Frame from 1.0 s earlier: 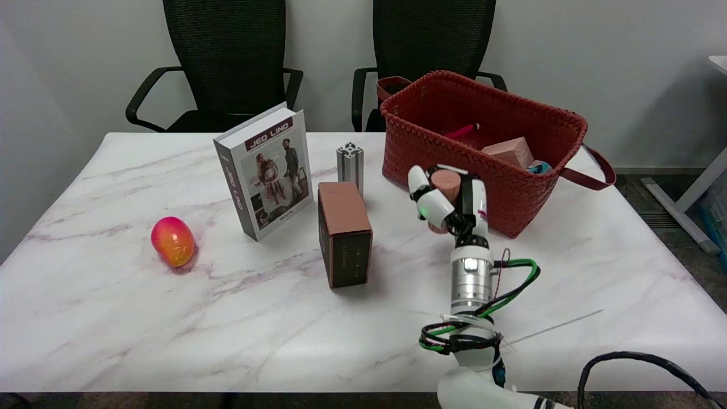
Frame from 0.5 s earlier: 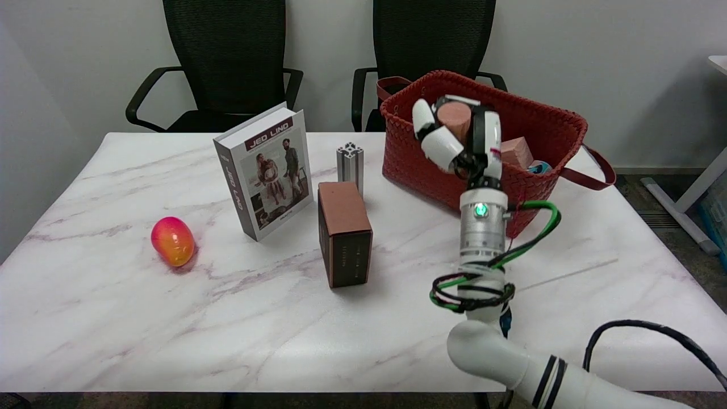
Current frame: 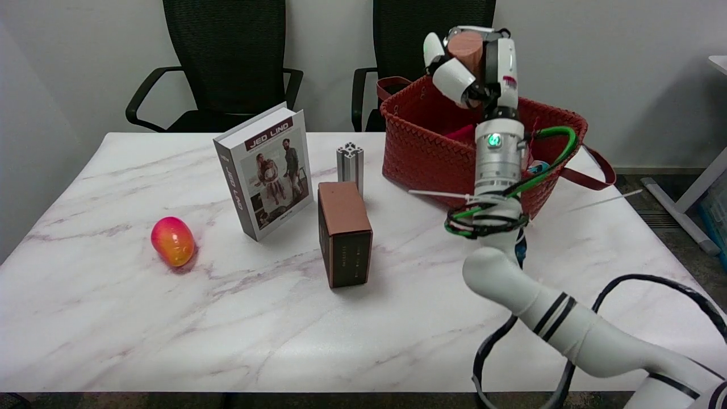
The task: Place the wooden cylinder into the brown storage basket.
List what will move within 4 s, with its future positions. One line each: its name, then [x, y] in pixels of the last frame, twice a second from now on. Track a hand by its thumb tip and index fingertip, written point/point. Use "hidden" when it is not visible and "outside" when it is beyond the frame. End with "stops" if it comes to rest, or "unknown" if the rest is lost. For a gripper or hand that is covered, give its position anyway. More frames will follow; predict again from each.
wooden cylinder: [463, 68] [474, 53] [475, 81] [477, 109] hidden hidden hidden hidden hidden
robot hand: [432, 36]/[451, 33] [440, 30]/[463, 20] [443, 57]/[473, 31] [446, 84]/[482, 41] [445, 107]/[491, 47] [426, 111]/[501, 21] [423, 91]/[517, 4] [424, 123]/[535, 19] [425, 148]/[549, 31]

